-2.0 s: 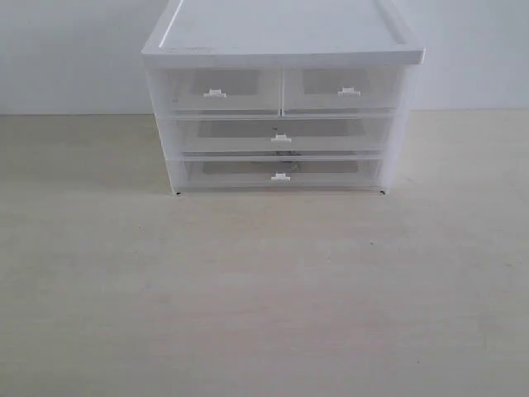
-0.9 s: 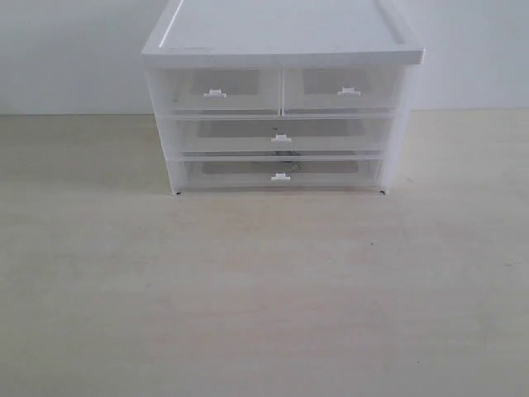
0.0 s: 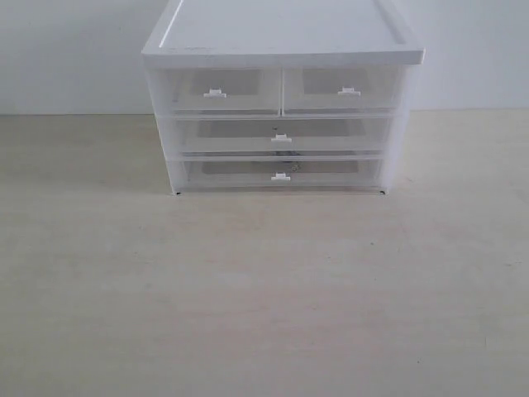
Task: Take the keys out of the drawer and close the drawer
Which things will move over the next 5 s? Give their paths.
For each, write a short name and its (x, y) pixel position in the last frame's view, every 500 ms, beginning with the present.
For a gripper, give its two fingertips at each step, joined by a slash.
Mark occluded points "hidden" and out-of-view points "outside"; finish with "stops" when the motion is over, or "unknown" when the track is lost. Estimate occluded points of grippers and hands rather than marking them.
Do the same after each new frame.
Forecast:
robot's left gripper: outside outside outside outside outside outside outside (39, 112)/(42, 112) (157, 78)/(159, 79) (170, 91)/(171, 92) (176, 88)/(178, 89)
robot's right gripper: outside (526, 132)/(526, 132) (432, 161)/(432, 161) (375, 187)/(375, 187) (333, 199)/(333, 199) (333, 207)/(333, 207) (328, 198)/(328, 198) (318, 187)/(318, 187) (282, 210)/(282, 210) (279, 205)/(279, 205) (287, 204)/(287, 204)

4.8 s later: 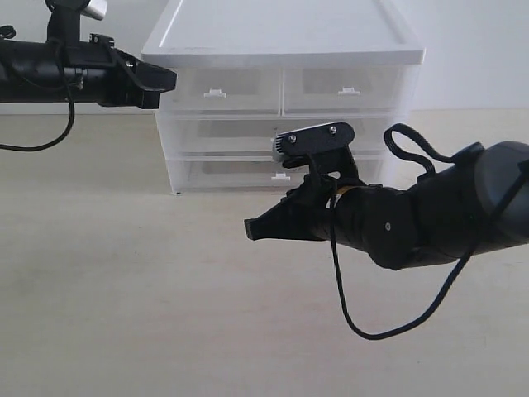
robot's left gripper: (174, 82)/(175, 82) (175, 89)/(176, 90) (175, 94)/(176, 95) (175, 91)/(177, 92) (179, 88)/(180, 89) stops
robot's right gripper: (287, 206)/(287, 206) (286, 196)/(286, 196) (282, 194)/(282, 194) (282, 190)/(282, 190) (272, 193)/(272, 193) (298, 195)/(298, 195) (264, 188)/(295, 187) (265, 197)/(294, 195) (253, 176)/(283, 174) (254, 195)/(283, 191) (268, 204)/(279, 203)

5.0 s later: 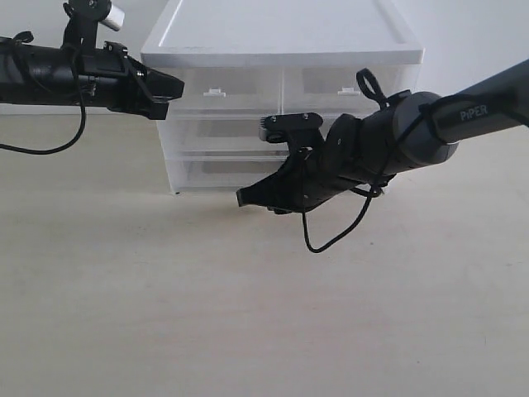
robot's right gripper: (268, 204)/(279, 203) (277, 216)/(277, 216) (288, 188)/(288, 188) (272, 187)/(316, 183) (258, 183)/(297, 180) (268, 187)/(306, 186) (259, 183)/(296, 184) (266, 183)/(297, 182) stops

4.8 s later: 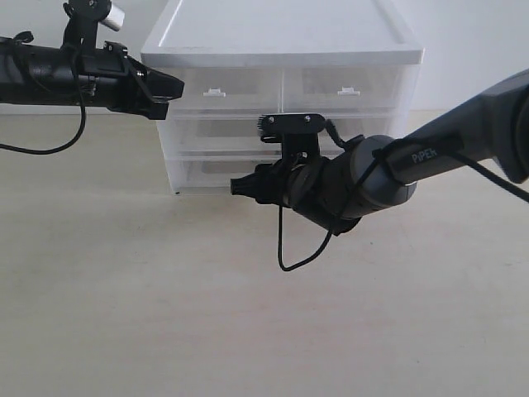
robot's right gripper: (265, 180)/(295, 179) (269, 180)/(291, 179) (281, 176)/(282, 176) (266, 180)/(292, 178) (259, 180)/(287, 179) (261, 185)/(288, 184) (261, 182)/(288, 181) (268, 181)/(285, 180) (267, 182)/(285, 181) (267, 183)/(284, 181) (278, 188)/(282, 187)

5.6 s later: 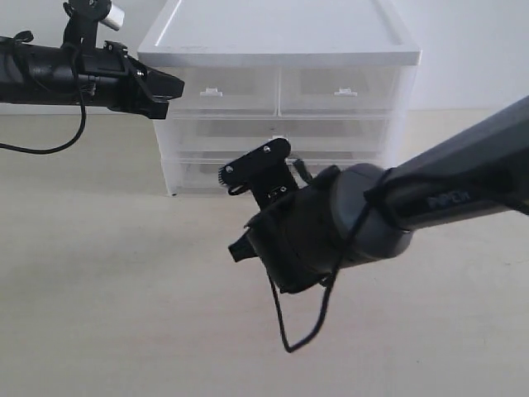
robot's right gripper: (294, 213)/(295, 213) (336, 213)/(336, 213) (280, 205)/(310, 192) (252, 197)/(287, 188) (257, 183)/(292, 181) (275, 186)/(308, 187) (258, 185)/(291, 187) (263, 181)/(295, 181) (271, 180)/(288, 179) (275, 179)/(285, 179) (285, 195)/(285, 195)

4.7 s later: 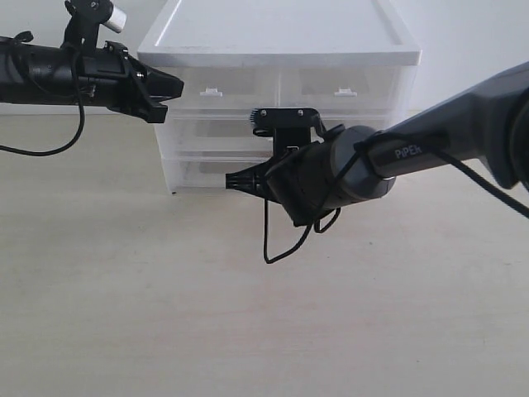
clear plastic drawer: (277, 172) (277, 172) (277, 172) (277, 172) (277, 172) (277, 172) (277, 173) (274, 183) stops
robot's right gripper: (280, 179)/(281, 179) (281, 198)/(285, 197) (269, 196)/(311, 193) (254, 182)/(294, 181) (261, 176)/(297, 175) (264, 180)/(295, 179) (270, 181)/(287, 180) (263, 193)/(280, 188) (262, 194)/(262, 194) (257, 179)/(257, 179) (356, 112)/(356, 112)

